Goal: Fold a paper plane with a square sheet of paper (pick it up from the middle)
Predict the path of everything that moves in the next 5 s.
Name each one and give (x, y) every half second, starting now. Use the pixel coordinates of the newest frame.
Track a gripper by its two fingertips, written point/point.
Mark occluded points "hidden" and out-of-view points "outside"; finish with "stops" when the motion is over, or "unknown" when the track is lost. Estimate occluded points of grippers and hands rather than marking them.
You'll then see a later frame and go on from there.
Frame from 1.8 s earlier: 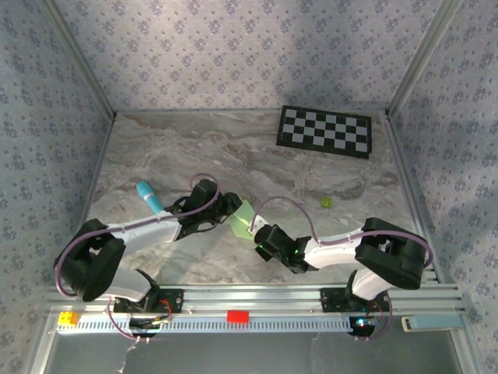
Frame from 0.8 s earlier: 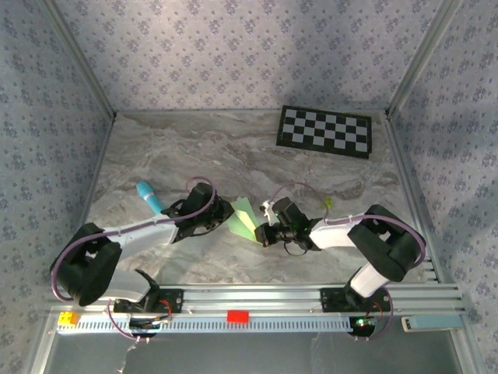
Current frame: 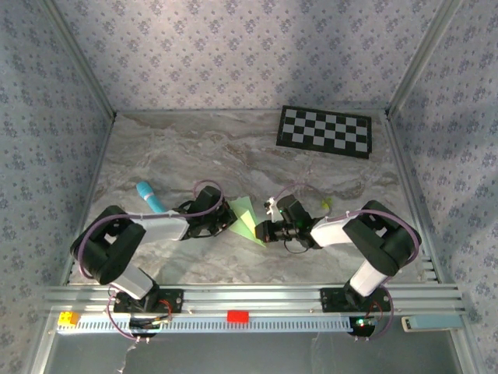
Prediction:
robot's left gripper: (235, 219)/(235, 219) (236, 221)/(236, 221) (236, 221)/(236, 221) (236, 221)/(236, 221) (235, 221)/(236, 220) (245, 211)/(246, 211) (250, 214)/(250, 214) stops

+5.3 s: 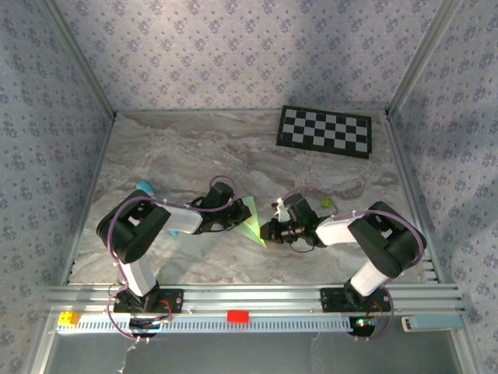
robot's right gripper: (259, 236)/(260, 236) (259, 237)/(262, 238) (262, 240)/(263, 240) (265, 243)/(266, 243) (265, 243)/(266, 243) (265, 243)/(266, 243) (262, 241)/(266, 242) (259, 236)/(263, 238) (261, 238)/(263, 239) stops

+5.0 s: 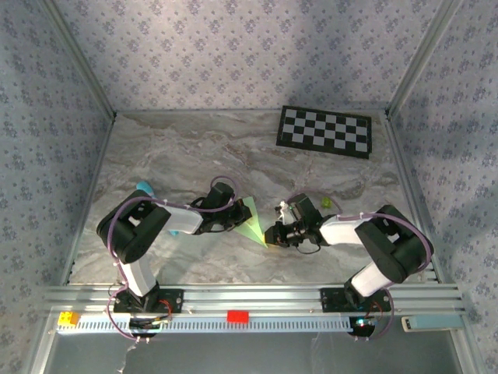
robot's right gripper: (263, 241)/(265, 241) (260, 230)/(262, 230) (253, 234)/(253, 234) (256, 236)/(256, 236) (258, 239)/(258, 239) (264, 244)/(264, 244) (268, 246)/(268, 246) (255, 230)/(256, 230) stops

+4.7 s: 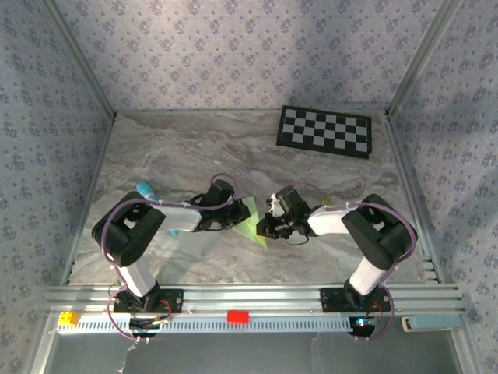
robot's left gripper: (249, 216)/(250, 215) (253, 217)/(254, 217) (254, 219)/(254, 219) (254, 219)/(254, 219) (254, 218)/(255, 218) (253, 217)/(253, 217) (248, 213)/(248, 213) (242, 203)/(242, 203) (235, 196)/(236, 195) (241, 185)/(243, 184) (246, 211)/(247, 210)

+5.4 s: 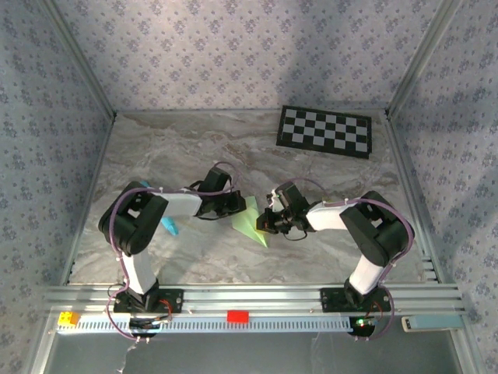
robot's left gripper: (244, 207)/(245, 207) (238, 199)/(239, 198) (242, 191)/(245, 190) (246, 209)/(247, 208) (247, 209)/(248, 209) (247, 209)/(247, 209) (247, 209)/(247, 209) (247, 209)/(247, 209) (247, 209)/(248, 209) (247, 206)/(249, 205) (253, 217)/(253, 217)

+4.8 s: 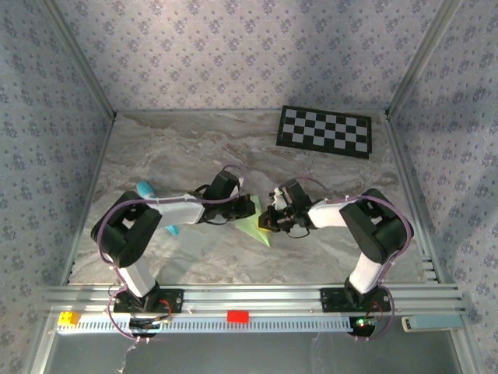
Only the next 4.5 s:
robot's left gripper: (254, 211)/(254, 211) (252, 216)/(252, 216) (240, 199)/(240, 199) (246, 195)/(247, 195) (256, 216)/(256, 216) stops
robot's right gripper: (258, 226)/(258, 226) (258, 227)/(258, 227) (258, 226)/(258, 226) (258, 226)/(258, 226) (260, 227)/(260, 227) (260, 230)/(261, 230) (264, 241)/(266, 242) (270, 239)/(276, 242) (271, 246)/(277, 249) (271, 245)/(276, 248)

